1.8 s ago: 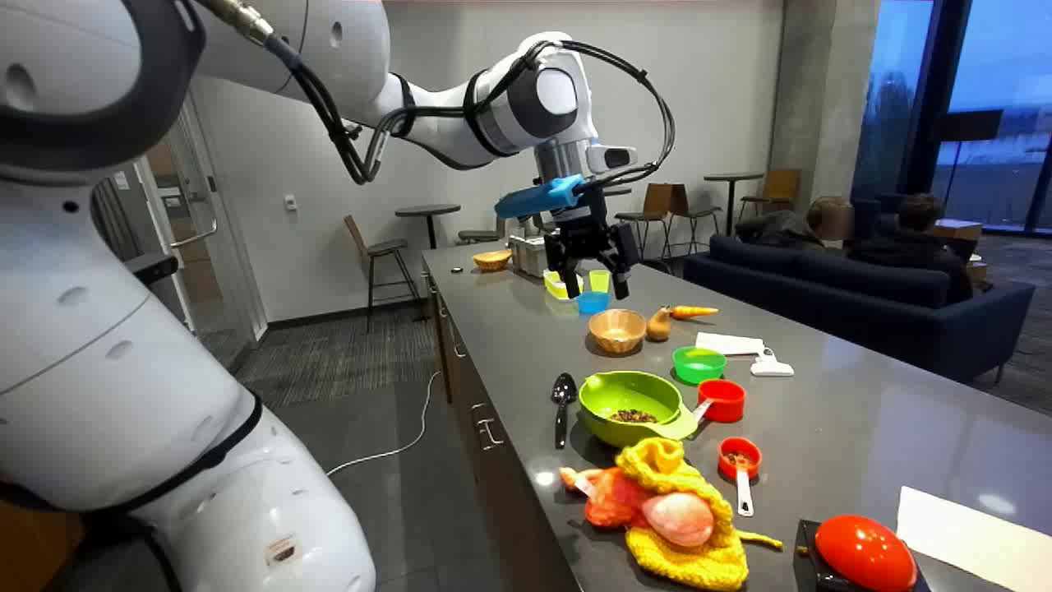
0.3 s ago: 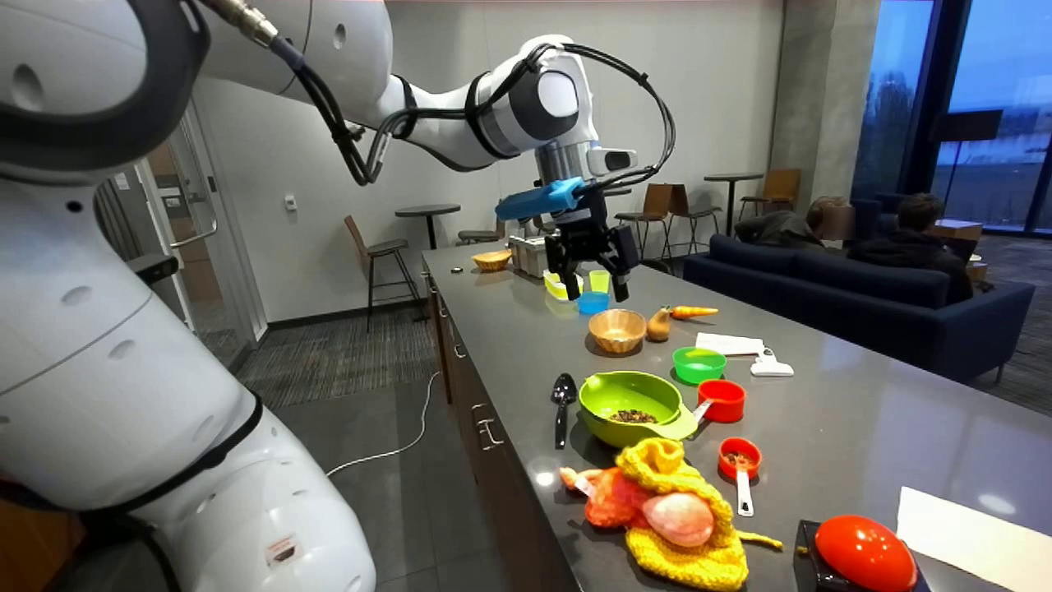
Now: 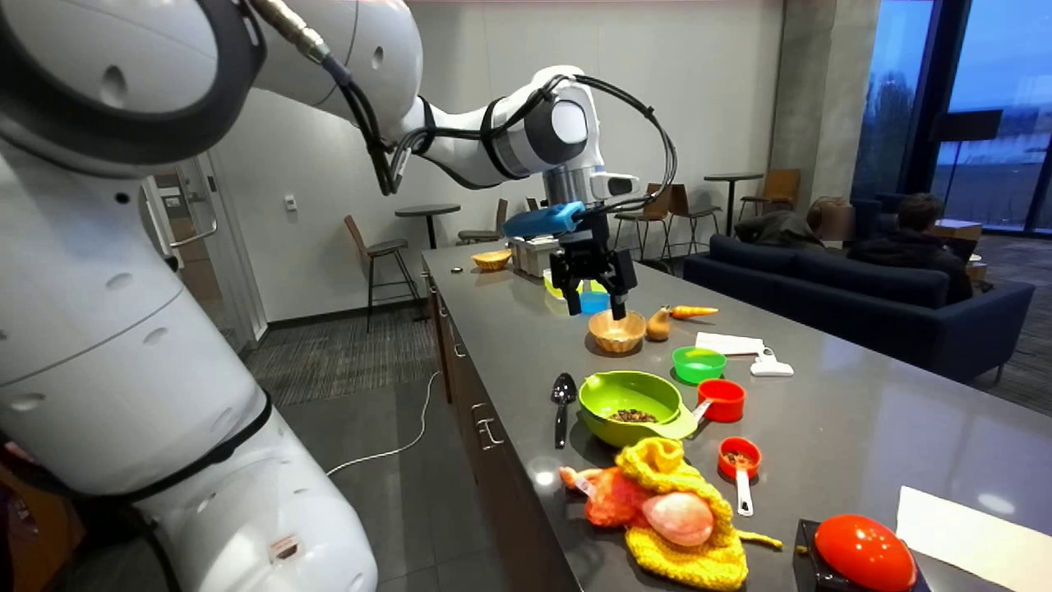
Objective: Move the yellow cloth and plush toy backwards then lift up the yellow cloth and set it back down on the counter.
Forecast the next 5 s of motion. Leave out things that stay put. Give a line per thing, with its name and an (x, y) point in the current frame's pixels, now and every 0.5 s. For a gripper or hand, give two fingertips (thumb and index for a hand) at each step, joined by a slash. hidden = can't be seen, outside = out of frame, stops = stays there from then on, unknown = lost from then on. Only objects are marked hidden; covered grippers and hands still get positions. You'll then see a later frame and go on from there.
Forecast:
white VR controller: hidden hidden (2, 349) (3, 378) hidden hidden hidden hidden hidden hidden hidden
gripper: (620, 321)/(578, 316) (620, 353)/(584, 345) (621, 351)/(585, 343) (629, 369)/(590, 361) (641, 396)/(600, 385) (638, 402)/(595, 391) (675, 458)/(624, 439) (687, 541)/(637, 488) (661, 459)/(633, 414) (661, 455)/(634, 412) (682, 468)/(659, 423)

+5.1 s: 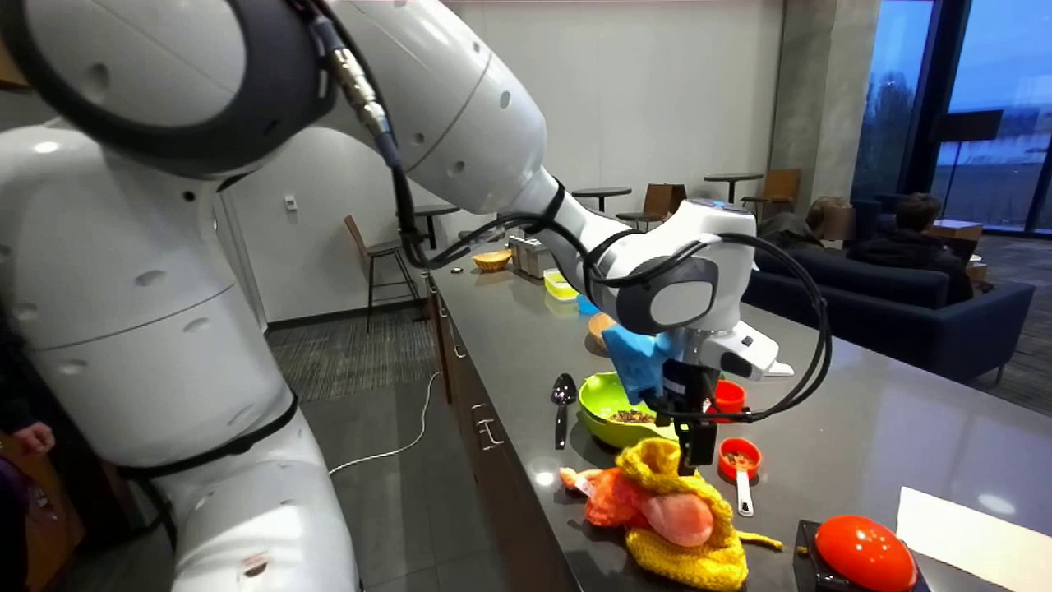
yellow knitted cloth: (682, 520) (682, 520) (679, 515) (675, 511) (671, 505) (663, 490) (669, 492) (673, 498) stops
pink and orange plush toy: (641, 503) (641, 503) (639, 499) (637, 494) (633, 490) (626, 487) (628, 486) (632, 485) stops
human hand on the left: (53, 439)/(43, 452) (60, 438)/(50, 455) (60, 439)/(50, 456) (59, 440)/(49, 457) (57, 441)/(47, 457) (56, 442)/(46, 457) (59, 436)/(48, 452) (62, 430)/(50, 445) stops
gripper: (684, 474)/(662, 429) (698, 514)/(681, 465) (677, 524)/(668, 474) (674, 517)/(670, 487) (671, 489)/(668, 475) (652, 446)/(652, 443) (636, 442)/(634, 435) (636, 465)/(629, 434) (650, 493)/(639, 448) (654, 522)/(645, 472) (658, 514)/(652, 480)

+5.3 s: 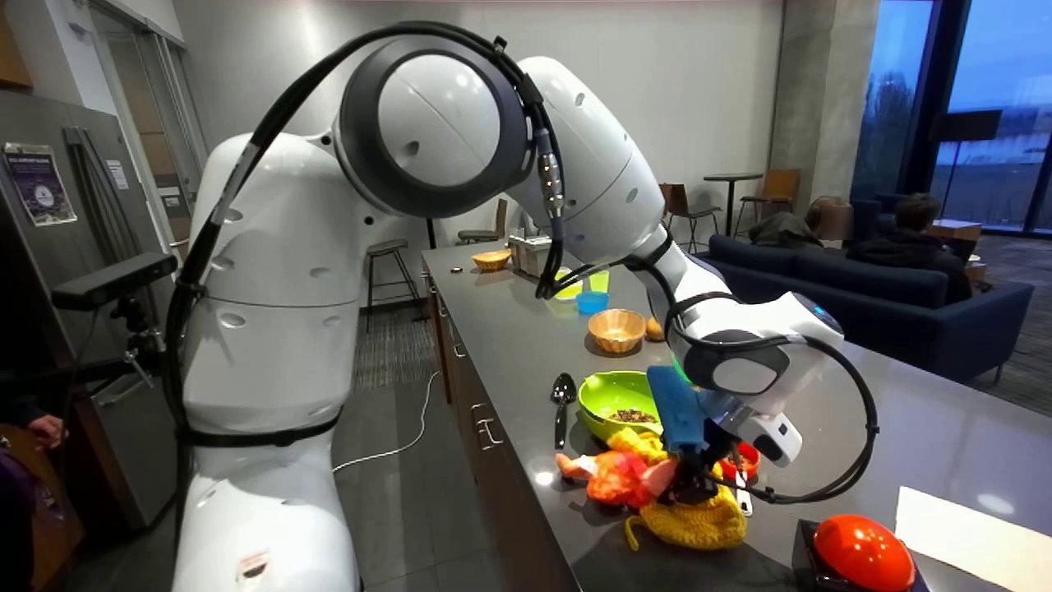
yellow knitted cloth: (681, 493) (696, 455) (706, 397) (737, 364) (791, 371) (829, 408) (835, 445) (822, 466) stops
pink and orange plush toy: (636, 480) (643, 435) (648, 378) (683, 348) (736, 355) (776, 395) (795, 444) (818, 494) (828, 511) stops
white VR controller: hidden hidden (15, 312) (75, 316) (145, 342) (183, 387) (191, 416) (182, 415) (168, 414) (153, 426) (121, 460)
human hand on the left: (66, 431)/(56, 447) (66, 436)/(56, 451) (55, 439)/(45, 452) (32, 442)/(23, 457) outside outside (16, 436)/(8, 451) stops
human hand on the right: outside outside (2, 301)/(15, 309) (63, 307)/(85, 318) (137, 334)/(162, 341) (176, 379)/(201, 387) (186, 409)/(211, 419) (177, 408)/(204, 417) (165, 406)/(194, 418) (153, 417)/(183, 433) (123, 450)/(151, 467)
gripper: (662, 503)/(655, 475) (664, 456)/(656, 436) (669, 386)/(659, 373) (711, 349)/(697, 340) (770, 354)/(751, 345) (819, 399)/(796, 387) (839, 458)/(813, 442) (853, 482)/(808, 452) (859, 462)/(801, 426) (845, 443)/(788, 407) (837, 470)/(780, 432)

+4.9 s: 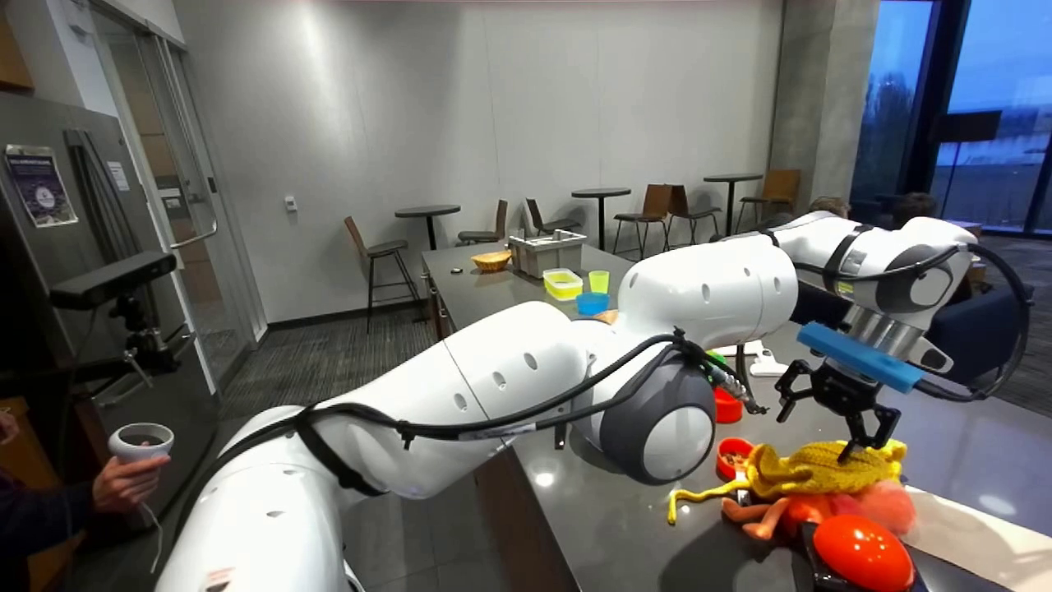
yellow knitted cloth: (819, 469) (817, 469) (817, 467) (817, 464) (799, 432) (776, 392) (754, 355) (740, 341) (725, 328) (745, 341) (777, 361)
white VR controller: (140, 452) (70, 480) (20, 467) (9, 424) hidden hidden hidden hidden hidden hidden hidden
human hand on the left: (16, 428)/(8, 442) (10, 438)/(4, 452) outside outside outside outside (52, 451)/(42, 469) (62, 451)/(51, 469) (71, 452)/(60, 469) (80, 451)/(68, 469) (83, 452)/(70, 470)
human hand on the right: (143, 442)/(169, 459) (69, 472)/(100, 488) (18, 458)/(44, 476) (4, 417)/(23, 431) outside outside outside outside outside outside outside
gripper: (838, 461)/(781, 424) (827, 486)/(776, 450) (806, 479)/(788, 466) (802, 464)/(796, 461) (790, 419)/(784, 416) (773, 360)/(767, 357) (753, 319)/(748, 316) (729, 295)/(725, 293) (708, 289)/(706, 287) (726, 301)/(725, 299) (763, 321)/(763, 320)

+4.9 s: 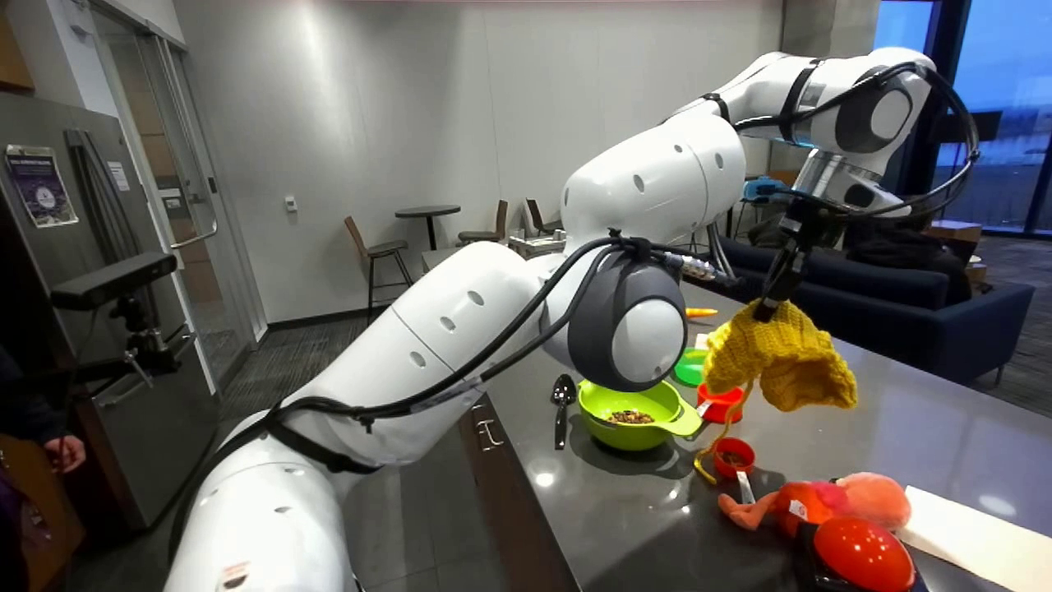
yellow knitted cloth: (778, 357) (772, 389) (765, 416) (754, 436) (743, 456) stops
human hand on the left: (84, 452)/(71, 470) (76, 453)/(64, 470) (68, 452)/(57, 468) (62, 448)/(51, 464) stops
gripper: (759, 319)/(759, 318) (767, 328)/(768, 328) (751, 318)/(750, 314) (734, 322)/(713, 308) (763, 353)/(726, 333) (772, 390)/(733, 364) (792, 426)/(751, 395) (803, 449)/(763, 411) (792, 461)/(757, 419) (781, 471)/(758, 440) (776, 450)/(771, 444)

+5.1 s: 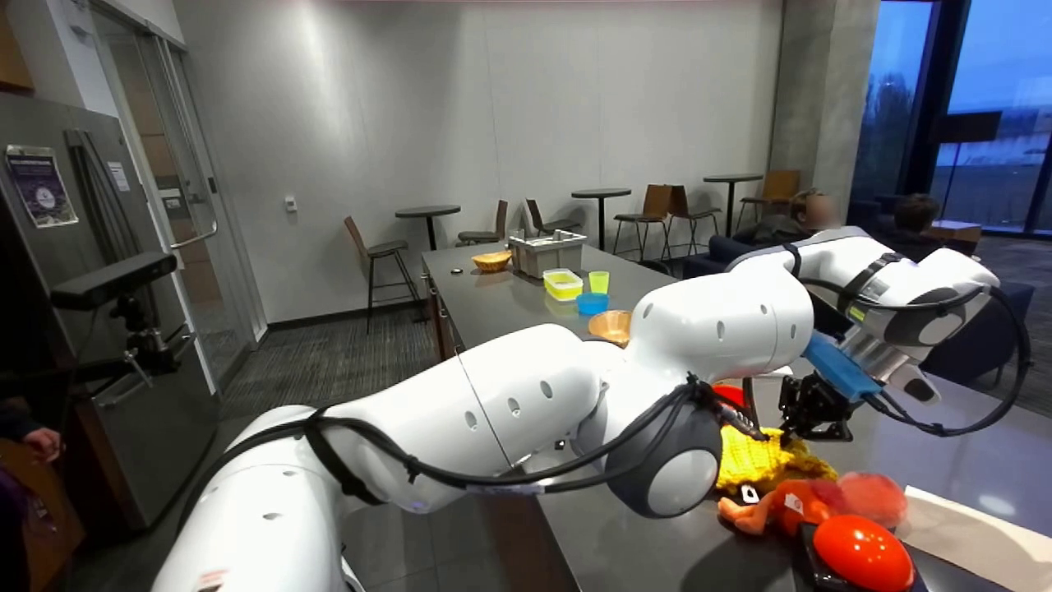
yellow knitted cloth: (745, 459) (764, 436) (784, 414) (776, 388) (748, 360) (721, 332) (708, 320) (721, 310) (719, 325) (724, 361) (733, 398)
human hand on the left: (61, 446)/(49, 460) (72, 448)/(59, 464) (83, 451)/(69, 467) (94, 451)/(79, 467) (105, 448)/(90, 464) (116, 445)/(101, 461) (118, 444)/(103, 460) (112, 443)/(97, 458) (94, 439)/(81, 453) (74, 440)/(62, 455) (58, 442)/(46, 459)
gripper: (777, 443)/(775, 440) (787, 411)/(785, 409) (796, 371)/(794, 369) (788, 339)/(787, 338) (754, 305)/(754, 305) (725, 280)/(726, 280) (715, 273)/(717, 273) (730, 266)/(731, 266) (719, 281)/(719, 280) (725, 334)/(724, 333) (749, 362)/(747, 361)

